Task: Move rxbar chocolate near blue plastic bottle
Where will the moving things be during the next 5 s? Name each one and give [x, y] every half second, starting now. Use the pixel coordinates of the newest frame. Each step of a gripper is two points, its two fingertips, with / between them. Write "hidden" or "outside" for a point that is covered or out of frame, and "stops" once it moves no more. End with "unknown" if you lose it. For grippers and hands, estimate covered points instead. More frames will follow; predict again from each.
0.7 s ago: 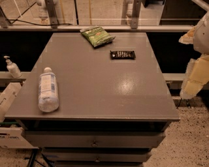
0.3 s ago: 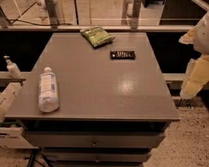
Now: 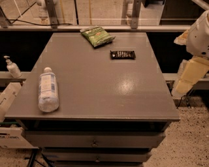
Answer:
black chocolate rxbar: [123, 55] [123, 55] [123, 55] [123, 55] [123, 55] [122, 55] [121, 55] [124, 55] [127, 54] [124, 53] [115, 57]
robot gripper: [175, 95]/[175, 41] [152, 87]/[158, 42] [137, 78]/[147, 41] [128, 69]/[141, 41] [123, 66]/[137, 43] [120, 63]/[133, 46] [122, 61]/[128, 53] [128, 58]/[131, 53] [134, 55]/[134, 52] [131, 55]/[130, 52] [124, 59]/[123, 55]

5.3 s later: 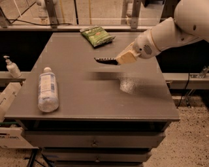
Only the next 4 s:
black chocolate rxbar: [108, 61] [89, 72] [75, 82] [70, 90] [69, 95] [69, 97] [69, 99] stops
clear plastic bottle with blue and white label: [48, 91] [48, 91] [48, 91] [47, 91] [42, 92] stops
robot gripper: [118, 62]/[116, 59] [100, 72]/[98, 68] [86, 81]/[85, 78] [80, 88]/[79, 85] [76, 92]/[75, 89] [78, 101]/[79, 80] [80, 111]/[82, 72] [99, 102]/[102, 61] [122, 87]/[126, 51]

